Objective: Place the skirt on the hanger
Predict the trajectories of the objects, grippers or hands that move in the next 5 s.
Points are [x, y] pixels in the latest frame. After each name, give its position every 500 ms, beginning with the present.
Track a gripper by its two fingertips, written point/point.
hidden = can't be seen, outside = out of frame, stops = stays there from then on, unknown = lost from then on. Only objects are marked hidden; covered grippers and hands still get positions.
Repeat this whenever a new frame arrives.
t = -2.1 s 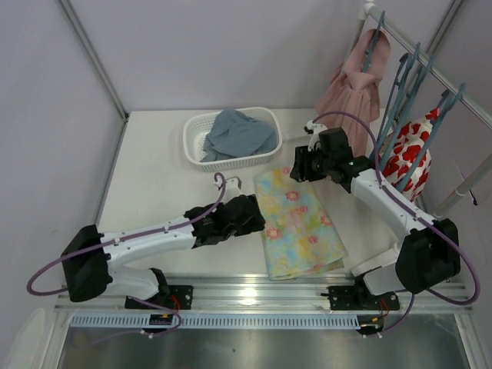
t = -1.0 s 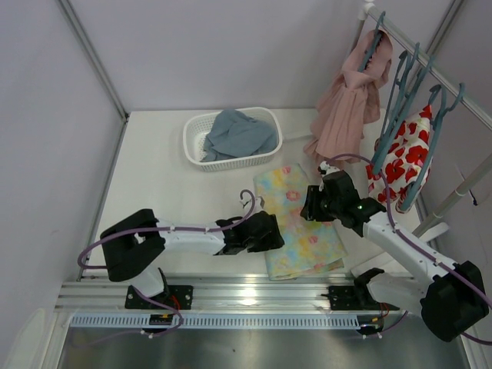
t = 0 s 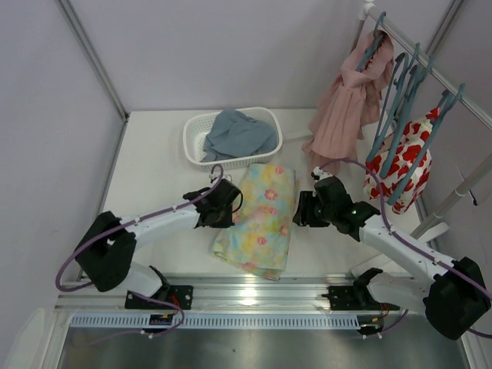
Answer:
pastel floral skirt: [259, 221] [240, 217] [226, 216] [222, 216] [221, 219] [219, 225] stops
robot's left gripper: [227, 224]/[227, 224] [210, 214]/[210, 214] [186, 181]/[208, 193] [192, 216]/[206, 211] [204, 224]/[204, 224] [187, 213]/[187, 213] [184, 194]/[184, 194] [171, 198]/[187, 192] [189, 175]/[211, 180] [187, 180]/[210, 185] [187, 181]/[211, 186]
robot's right gripper: [294, 219]/[306, 219] [292, 224]/[305, 224] [284, 219]/[302, 219] [257, 189]/[269, 186] [262, 195]/[262, 195] [263, 214]/[263, 214] [258, 216]/[258, 216] [225, 175]/[241, 171] [260, 115]/[294, 112] [360, 94]/[395, 104] [392, 103]/[418, 114]

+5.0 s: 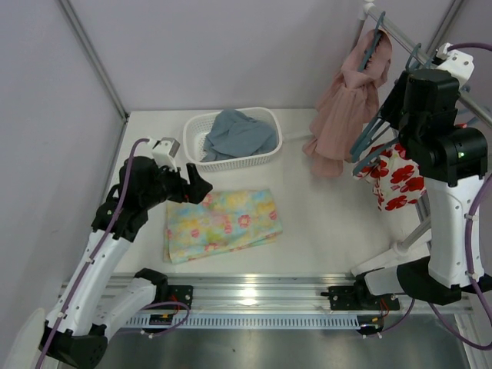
teal plastic hanger: [392, 115] [392, 117] [397, 119] [402, 116] [402, 116] [389, 129] [368, 143] [340, 167] [323, 199] [307, 212] [296, 216]
robot's left gripper: [187, 181]/[211, 186] [186, 182]/[210, 186] [187, 184]/[211, 187] [187, 185]/[211, 189] [187, 185]/[211, 189] [187, 191]/[211, 194] [188, 195]/[211, 199] [188, 199]/[211, 203] [189, 201]/[211, 205] [190, 204]/[212, 206] [207, 214]/[230, 216]
robot's right gripper: [392, 104]/[417, 114] [395, 106]/[407, 111] [396, 110]/[405, 113] [404, 107]/[406, 108] [408, 101]/[411, 102] [388, 120]/[390, 121] [370, 138]/[372, 139] [340, 163]/[341, 164] [323, 200]/[325, 201] [305, 217]/[307, 217] [299, 221]/[301, 221]

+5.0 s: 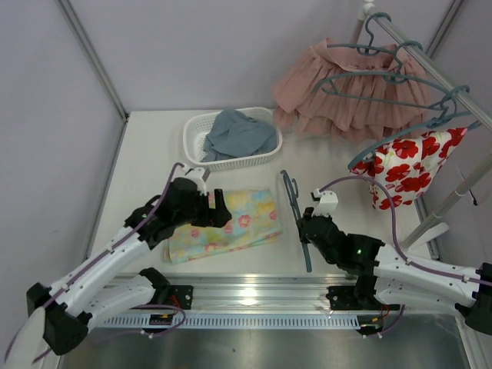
pastel floral skirt: [220, 224] [220, 224] [220, 224] [221, 224] [223, 223] [232, 219] [239, 217] [250, 218] stops
teal plastic hanger: [296, 216] [299, 217] [301, 217] [301, 217] [301, 217] [301, 217] [301, 217] [302, 217] [303, 217] [309, 216] [310, 213]
robot's left gripper: [207, 214]/[230, 216] [236, 208]/[263, 207] [252, 212]/[277, 210] [255, 216]/[276, 215] [264, 215]/[268, 214] [275, 216]/[275, 216] [285, 218]/[285, 218] [294, 211]/[294, 211] [297, 210]/[297, 210] [294, 212]/[307, 208] [280, 208]/[299, 202]

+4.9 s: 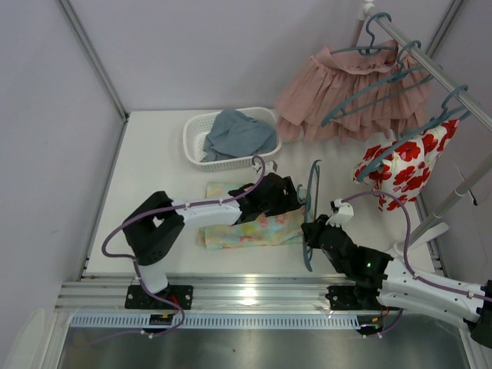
pastel floral skirt: [252, 216] [252, 216] [249, 216] [245, 217] [243, 216] [240, 215] [238, 214] [236, 214] [234, 214] [231, 215] [228, 218]
teal plastic hanger: [310, 213] [309, 218] [307, 221] [302, 223] [294, 224] [287, 225] [284, 224] [282, 223] [279, 222] [276, 222] [273, 222]
robot's left gripper: [283, 208]/[302, 203] [262, 203]/[283, 199] [286, 209]/[307, 211] [291, 202]/[296, 202] [285, 205]/[286, 205] [274, 205]/[275, 205] [269, 205]/[270, 205] [266, 205]/[267, 205] [264, 205]/[265, 205] [258, 205]/[259, 204] [256, 203]/[257, 203]
robot's right gripper: [303, 225]/[304, 225] [306, 228]/[307, 228] [301, 231]/[302, 231] [297, 231]/[298, 231] [293, 226]/[301, 227] [301, 221]/[311, 223] [285, 219]/[297, 221] [283, 221]/[294, 222] [282, 220]/[284, 220] [278, 203]/[278, 203] [282, 217]/[282, 217]

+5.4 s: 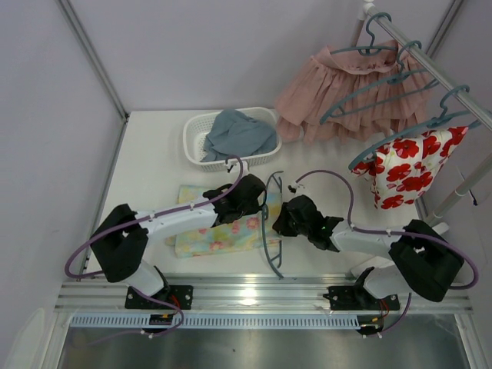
pastel floral skirt: [225, 221] [221, 219] [220, 219] [220, 219] [220, 219] [220, 219] [220, 219] [221, 220] [230, 228] [240, 236] [247, 238]
teal plastic hanger: [271, 222] [267, 224] [265, 225] [265, 225] [265, 225] [265, 225] [265, 225] [265, 225] [262, 225] [259, 224] [256, 223]
robot's left gripper: [254, 204]/[255, 203] [248, 208]/[249, 208] [248, 209]/[249, 208] [247, 211]/[248, 210] [249, 209]/[250, 208] [248, 208]/[249, 208] [248, 208]/[249, 208] [248, 208]/[249, 208] [244, 209]/[245, 208] [240, 208]/[241, 207] [236, 208]/[237, 208]
robot's right gripper: [274, 226]/[275, 226] [263, 220]/[267, 222] [262, 222]/[276, 226] [260, 224]/[274, 228] [272, 227]/[288, 232] [267, 234]/[280, 239] [263, 236]/[275, 242] [265, 239]/[268, 241] [269, 227]/[269, 227] [285, 225]/[285, 225] [301, 228]/[301, 228]

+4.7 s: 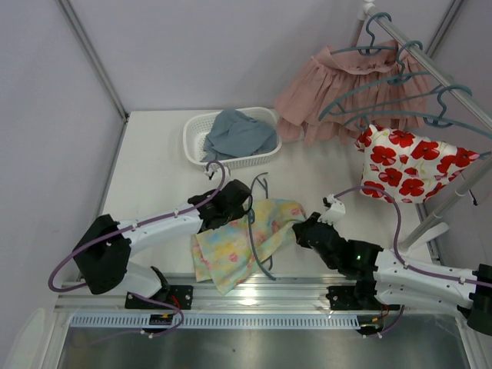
pastel floral skirt: [244, 240] [246, 237] [242, 233] [241, 232] [241, 232] [241, 231] [243, 229] [244, 228] [244, 228] [243, 226] [242, 223]
teal plastic hanger: [258, 224] [252, 222] [244, 221] [243, 220] [243, 220] [242, 218] [245, 219] [247, 219] [248, 219] stops
robot's left gripper: [239, 208]/[240, 208] [232, 207]/[233, 207] [231, 204]/[232, 204] [237, 202]/[238, 202] [237, 203]/[238, 203] [233, 202]/[238, 202] [196, 206]/[220, 200] [191, 244]/[211, 236] [195, 255]/[211, 246] [203, 246]/[203, 246] [192, 223]/[192, 223]
robot's right gripper: [295, 226]/[295, 226] [307, 236]/[307, 236] [276, 234]/[295, 234] [244, 234]/[260, 229] [236, 232]/[248, 230] [238, 230]/[238, 230] [241, 227]/[241, 227] [243, 227]/[243, 227] [245, 227]/[245, 227] stops

